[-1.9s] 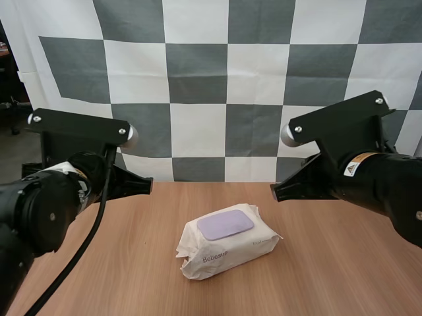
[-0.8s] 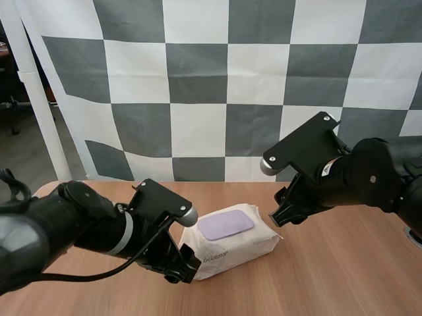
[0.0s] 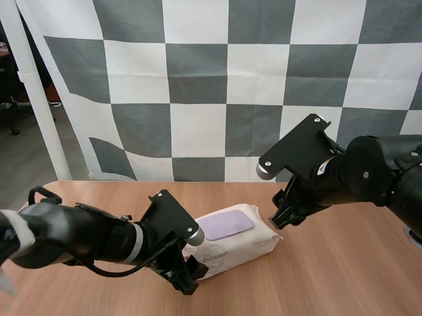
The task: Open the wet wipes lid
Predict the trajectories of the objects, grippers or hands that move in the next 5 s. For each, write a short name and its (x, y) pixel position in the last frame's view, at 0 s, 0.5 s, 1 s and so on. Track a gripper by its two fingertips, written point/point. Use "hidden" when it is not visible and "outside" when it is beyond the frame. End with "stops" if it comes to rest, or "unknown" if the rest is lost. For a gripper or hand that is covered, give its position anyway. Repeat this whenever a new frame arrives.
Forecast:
purple wipes lid: (225, 224) (225, 224) (226, 223) (226, 223) (226, 224) (225, 222) (224, 221) (223, 219) (222, 218) (220, 217) (217, 214)
left gripper: (208, 269)/(190, 232) (212, 272)/(190, 229) (210, 256)/(196, 236) (209, 256)/(196, 236) (210, 256)/(196, 236) (210, 256)/(196, 235) (210, 255)/(196, 235) (210, 255)/(196, 235) (209, 257)/(196, 237) (208, 259)/(195, 238) (208, 261)/(195, 240)
right gripper: (272, 200)/(275, 196) (268, 199)/(270, 196) (260, 208)/(263, 204) (251, 230)/(253, 226) (233, 238)/(235, 234) (231, 235)/(233, 231) (229, 232)/(231, 228) (227, 229)/(229, 225) (227, 224)/(229, 221) (227, 220)/(229, 216) (225, 214)/(227, 210)

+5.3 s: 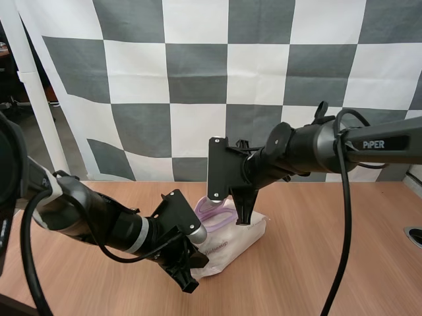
purple wipes lid: (212, 205) (201, 200) (200, 207) (200, 205) stops
left gripper: (209, 260)/(195, 240) (208, 263)/(194, 241) (207, 263)/(194, 241) (215, 261)/(193, 221) (228, 232)/(209, 194) (225, 187)/(218, 171) (183, 145)/(178, 140) (162, 154)/(158, 151) (149, 175)/(144, 173) (135, 197)/(130, 196) (128, 207)/(123, 206)
right gripper: (218, 205)/(220, 201) (208, 194)/(210, 190) (209, 199)/(211, 196) (235, 155)/(237, 151) (273, 123)/(275, 119) (298, 105)/(301, 100) (311, 107)/(316, 103) (308, 132)/(313, 130) (300, 165)/(306, 163) (293, 197)/(299, 196) (289, 207)/(294, 205)

